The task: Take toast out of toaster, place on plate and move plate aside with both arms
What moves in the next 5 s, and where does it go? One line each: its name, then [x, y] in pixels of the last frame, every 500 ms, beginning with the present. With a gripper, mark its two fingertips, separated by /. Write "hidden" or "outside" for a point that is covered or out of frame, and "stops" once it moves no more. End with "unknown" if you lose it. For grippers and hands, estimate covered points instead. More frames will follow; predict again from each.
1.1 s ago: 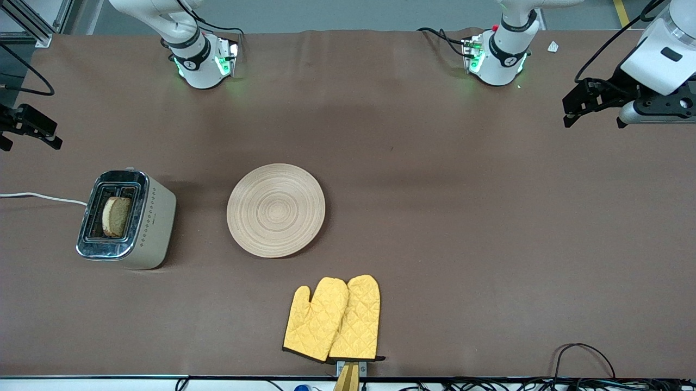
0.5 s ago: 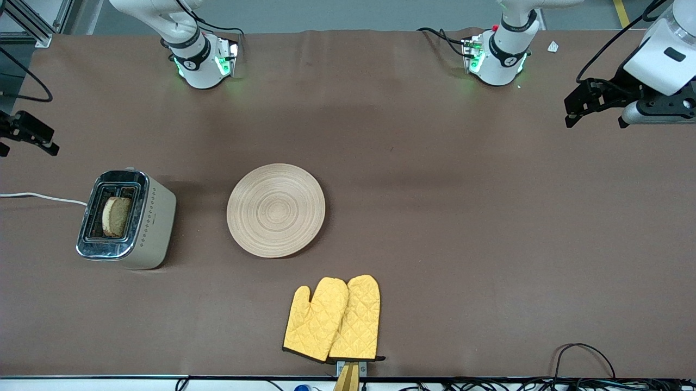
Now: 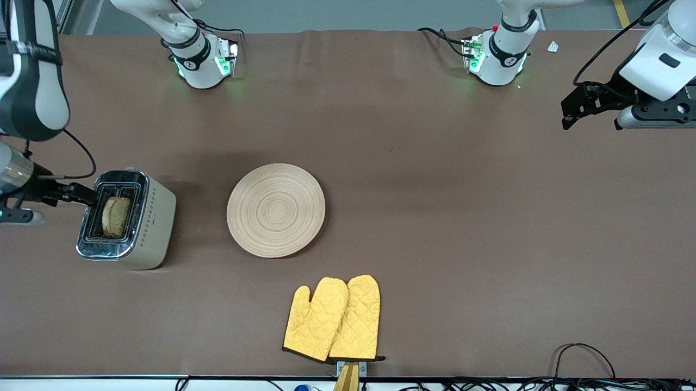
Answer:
slice of toast: [117, 216] [117, 216] [118, 215] [149, 211] [219, 208] [267, 213] [276, 217] stops
robot's left gripper: [566, 125]/[614, 126] [565, 126]/[613, 127] [565, 127]/[613, 127] [565, 127]/[613, 127] [565, 126]/[613, 127] [565, 126]/[613, 127] [565, 126]/[612, 127] [533, 129]/[575, 133] [444, 188]/[471, 190] [365, 217]/[386, 214] [312, 216]/[333, 213]
robot's right gripper: [55, 202]/[92, 204] [88, 213]/[120, 214] [109, 217]/[117, 218] [134, 206]/[138, 206] [206, 198]/[210, 198] [272, 206]/[276, 207] [263, 215]/[265, 215] [239, 210]/[259, 210] [134, 201]/[168, 200] [29, 170]/[75, 167] [8, 157]/[55, 154]

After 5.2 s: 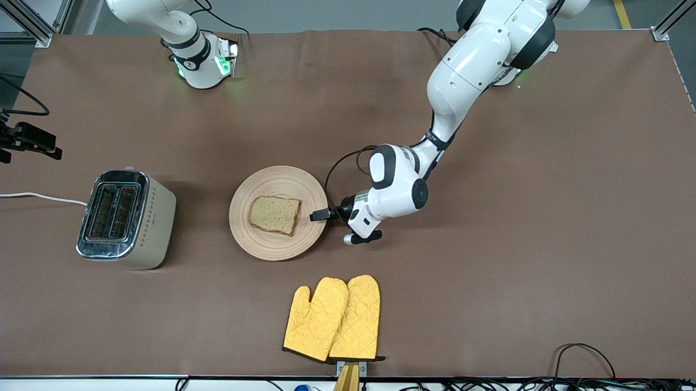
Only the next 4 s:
slice of toast: [275, 214] [273, 217] [290, 220] [373, 220] [446, 220] [484, 219] stops
round wooden plate: [278, 213] [276, 214] [294, 215] [379, 216] [454, 216] [492, 215] stops
robot's left gripper: [310, 218]/[331, 215] [315, 219]/[322, 219] [316, 223]/[319, 223] [401, 228]/[403, 229] [517, 229]/[518, 230] [532, 227]/[533, 229] [565, 230]/[573, 242] [587, 216]/[617, 236] [550, 151]/[598, 163]
robot's right gripper: [11, 158]/[58, 155] [12, 159]/[59, 155] [23, 165]/[68, 159] [29, 166]/[75, 158] [24, 169]/[72, 164] stops

